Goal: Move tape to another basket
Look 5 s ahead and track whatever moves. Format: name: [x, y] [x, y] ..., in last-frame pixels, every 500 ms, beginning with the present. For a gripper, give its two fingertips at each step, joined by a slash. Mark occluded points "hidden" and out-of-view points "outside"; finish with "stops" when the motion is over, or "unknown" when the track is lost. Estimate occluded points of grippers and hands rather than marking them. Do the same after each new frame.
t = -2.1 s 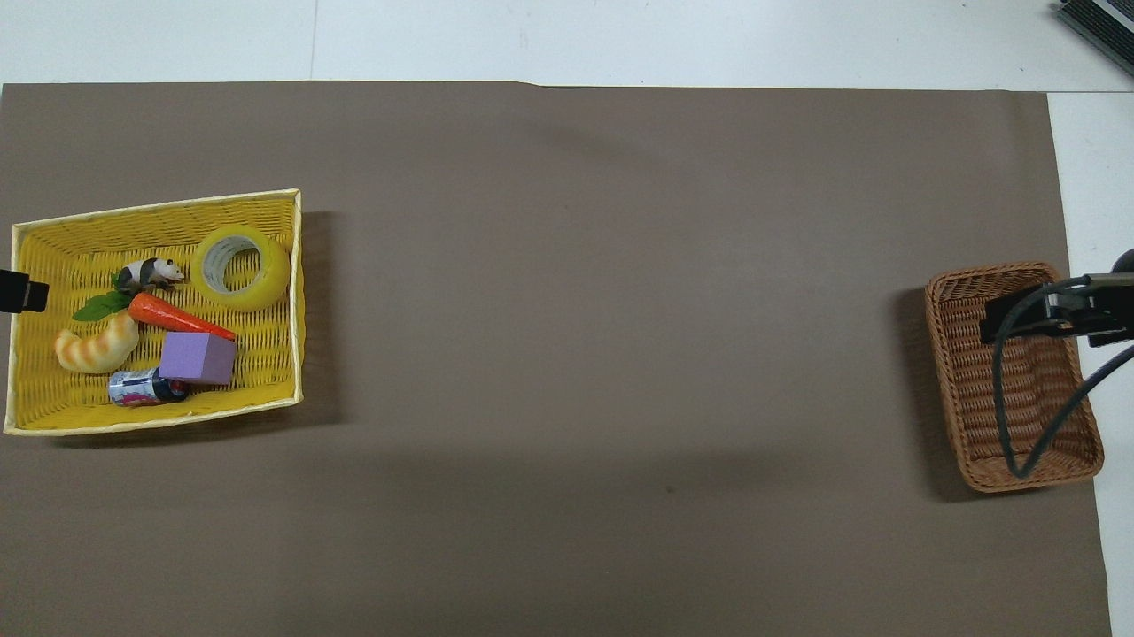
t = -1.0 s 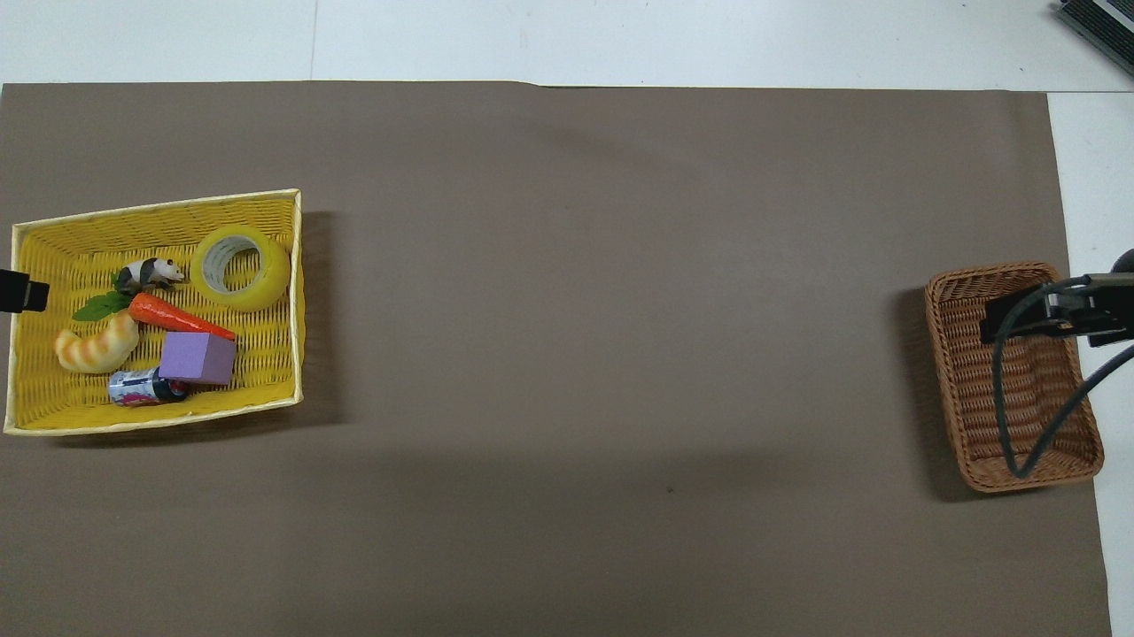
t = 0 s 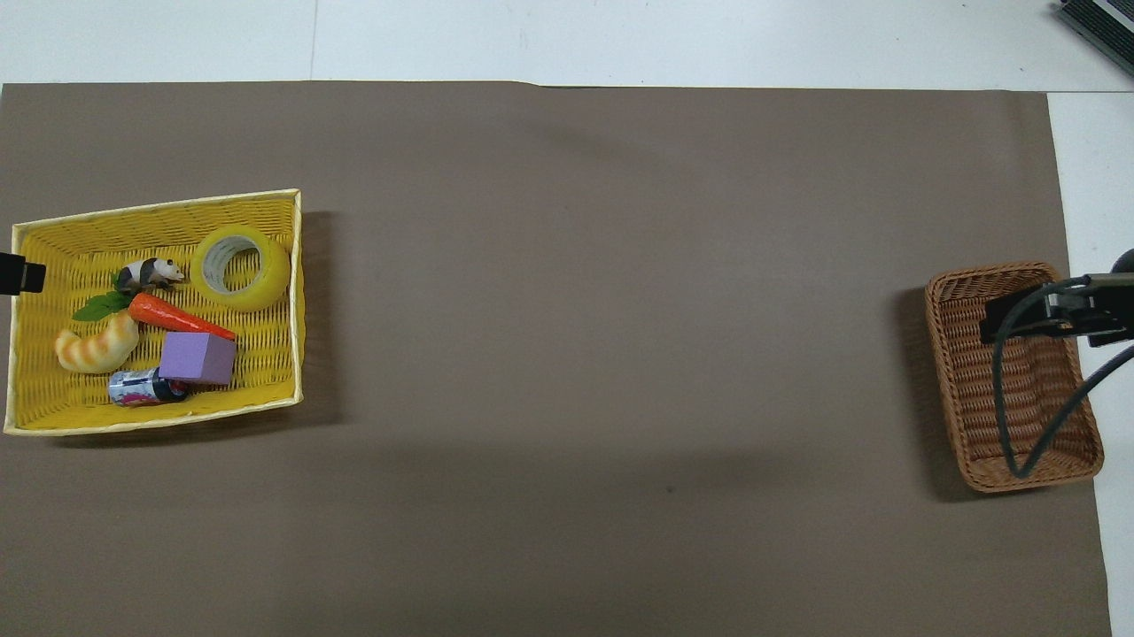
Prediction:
yellow tape roll: [241, 267] [241, 267] [241, 267] [241, 267] [241, 267] [241, 267] [244, 274] [235, 258] [338, 260] [443, 280] [526, 288]
robot's left gripper: [29, 275]/outside [93, 260]/outside [175, 272]/[93, 262] [186, 269]/[112, 260] [215, 262]/[149, 257] [227, 267]/[165, 263] [210, 267]/[194, 266] [195, 248]/[179, 247] [297, 252]/[281, 252] [425, 280]/[409, 280] [501, 288]/[486, 289]
robot's right gripper: [1090, 333]/[989, 330] [1090, 333]/[989, 330] [1090, 333]/[989, 330] [1090, 333]/[989, 330] [1082, 333]/[982, 331] [1069, 320]/[973, 313] [1004, 332]/[927, 325] [894, 344]/[838, 347] [773, 338]/[728, 335] [689, 326]/[647, 318] [626, 315]/[587, 301]

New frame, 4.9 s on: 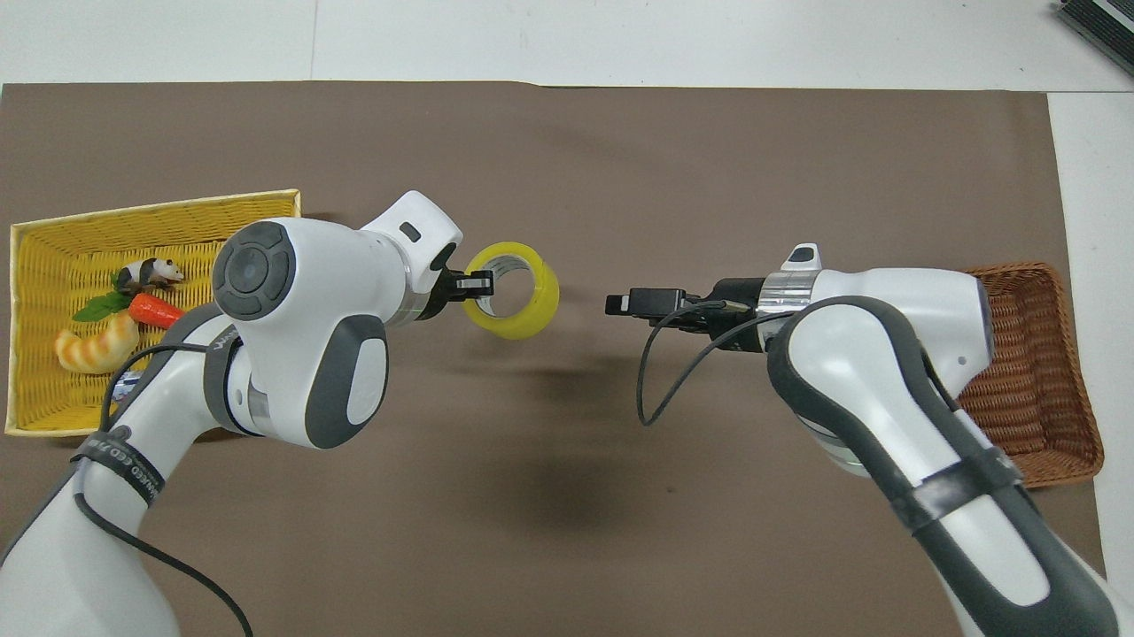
yellow tape roll: [512, 290] [557, 283] [577, 283] [571, 281] [569, 285] [571, 285] [611, 263] [680, 223] [750, 233] [854, 279] [988, 336]
robot's left gripper: [481, 285]/[466, 287] [523, 280]/[508, 282] [543, 282]/[528, 285] [539, 280]/[524, 283] [554, 273]/[513, 280] [501, 251]/[437, 264] [336, 223]/[260, 225] [156, 221]/[59, 209] [111, 229]/[5, 214] [103, 230]/outside [103, 231]/outside
robot's right gripper: [647, 316]/[608, 304] [614, 293]/[578, 276] [610, 261]/[581, 238] [594, 263]/[573, 250] [591, 266]/[569, 254] [593, 267]/[571, 254] [624, 251]/[602, 239] [711, 204]/[694, 187] [772, 204]/[752, 190] [873, 258]/[846, 254] [997, 302]/[959, 306]

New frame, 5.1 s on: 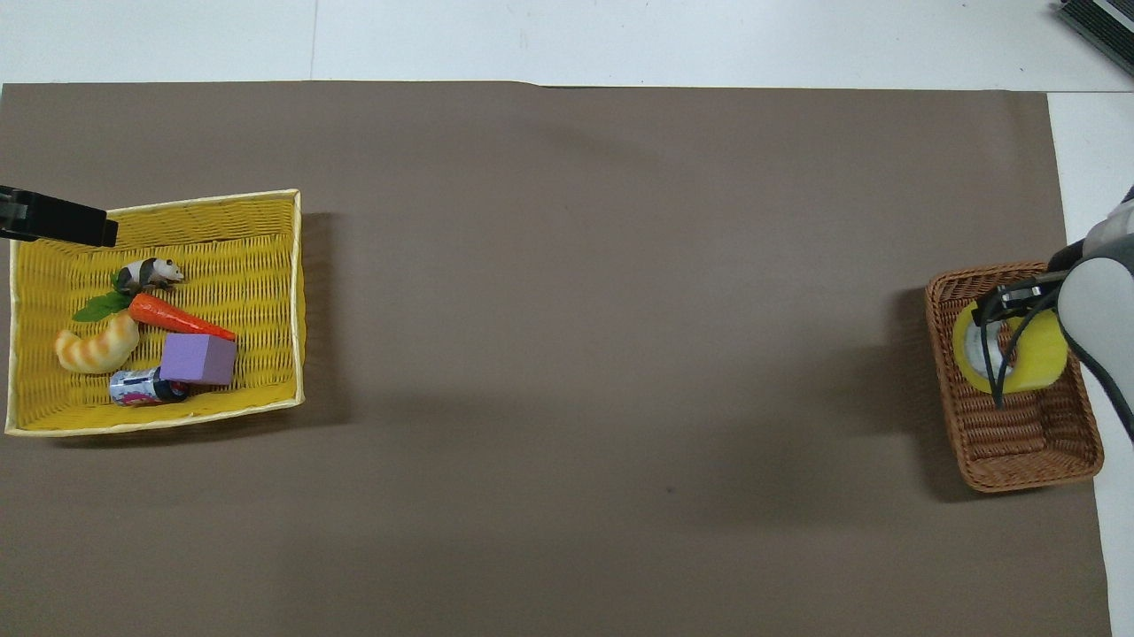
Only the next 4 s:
yellow tape roll: [1010, 345] [1055, 376] [1038, 395] [1022, 409] [1019, 400] stops
robot's right gripper: [1016, 310]/[976, 315] [1091, 344]/[1048, 348] [1035, 362]/[995, 366] [1075, 344]/[1005, 351] [1115, 295]/[1034, 301] [1107, 267]/[1012, 266] [1031, 276]/[934, 275] [1068, 284]/[968, 286] [1073, 288]/[974, 290]

